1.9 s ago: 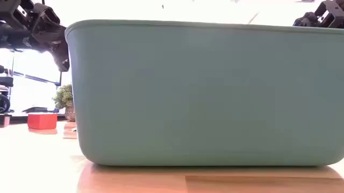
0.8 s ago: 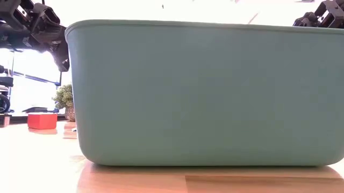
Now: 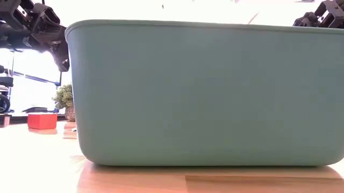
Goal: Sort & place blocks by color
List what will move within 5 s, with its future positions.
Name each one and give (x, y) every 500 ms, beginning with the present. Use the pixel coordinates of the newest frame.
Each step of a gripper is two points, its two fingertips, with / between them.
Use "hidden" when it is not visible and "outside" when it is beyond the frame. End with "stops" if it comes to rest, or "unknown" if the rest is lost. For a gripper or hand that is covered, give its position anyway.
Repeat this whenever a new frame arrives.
left gripper: (83, 40)/(80, 48) (83, 40)/(80, 48) (83, 40)/(80, 48) (83, 40)/(80, 48) (83, 33)/(80, 46) (85, 16)/(80, 30) (95, 15)/(88, 28) (98, 32)/(90, 44) (96, 76)/(90, 81) (85, 106)/(91, 106) (90, 113)/(97, 112)

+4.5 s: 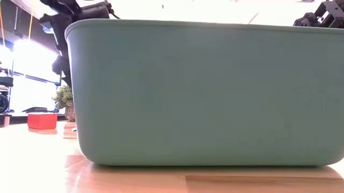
left gripper: (85, 106)/(91, 106) (90, 113)/(97, 112) (96, 119)/(103, 119) (106, 113)/(113, 112) (128, 78)/(133, 79) (141, 82)/(146, 83) (150, 92)/(156, 93) (152, 110)/(160, 109) (150, 109)/(163, 108) (149, 95)/(164, 95) (153, 66)/(160, 69)

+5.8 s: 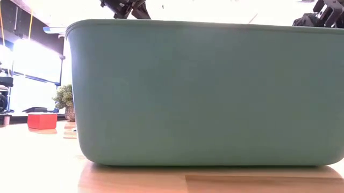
left gripper: (162, 39)/(155, 47) (163, 36)/(154, 45) (159, 40)/(152, 47) (158, 43)/(151, 50) (157, 46)/(150, 53) (156, 49)/(149, 56) stops
right gripper: (273, 44)/(270, 49) (264, 12)/(268, 14) (262, 19)/(268, 24) (254, 50)/(261, 53) (247, 80)/(255, 81) (240, 110)/(248, 109) (242, 115)/(249, 114) (243, 120)/(250, 119) (245, 125)/(250, 123) (245, 108)/(250, 107) (237, 79)/(242, 79)

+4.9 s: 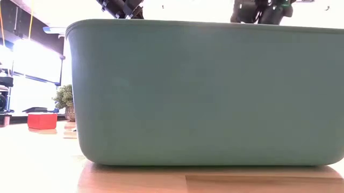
left gripper: (155, 50)/(148, 57) (153, 53)/(146, 59) (133, 62)/(133, 66) (114, 71)/(120, 74) (95, 78)/(107, 80) (80, 77)/(95, 80) (62, 73)/(80, 77) (39, 79)/(62, 83) (28, 96)/(55, 98) (28, 112)/(56, 111) (20, 128)/(49, 125)
right gripper: (243, 81)/(248, 81) (213, 69)/(217, 71) (213, 76)/(218, 78) (213, 84)/(219, 85) (213, 90)/(221, 90) (212, 90)/(222, 90) (203, 83)/(216, 84) (187, 67)/(199, 70) (180, 56)/(190, 60) stops

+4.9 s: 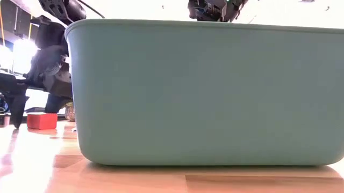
red block: (42, 121) (43, 121) (54, 111) (86, 72) (130, 14) (149, 11) hidden hidden hidden hidden hidden
left gripper: (17, 128)/(48, 124) (29, 129)/(51, 125) (43, 116)/(59, 114) (85, 73)/(89, 74) (135, 12)/(125, 18) (157, 9)/(142, 18) (166, 50)/(150, 55) (176, 56)/(152, 60) (184, 41)/(158, 49) (181, 39)/(160, 48) (168, 33)/(152, 44)
right gripper: (180, 56)/(190, 60) (180, 56)/(190, 60) (180, 56)/(191, 60) (182, 61)/(193, 65) (186, 72)/(197, 74) (187, 74)/(198, 76) (188, 74)/(199, 76) (193, 75)/(204, 77) (209, 72)/(219, 74) (229, 74)/(240, 75) (246, 87)/(258, 87)

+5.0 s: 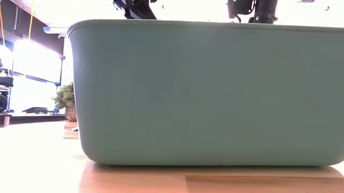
left gripper: (168, 33)/(152, 44) (158, 33)/(145, 43) (152, 35)/(139, 44) (149, 40)/(137, 48) (147, 45)/(135, 52) (145, 49)/(134, 55) (144, 52)/(133, 58) (142, 55)/(131, 61) (140, 60)/(130, 65) stops
right gripper: (246, 87)/(258, 87) (233, 103)/(246, 102) (229, 115)/(243, 113) (238, 121)/(249, 119) (251, 125)/(258, 123) (248, 123)/(255, 121) (236, 117)/(242, 115) (223, 111)/(229, 109) (204, 106)/(210, 106) (196, 113)/(203, 113) (195, 121)/(203, 120)

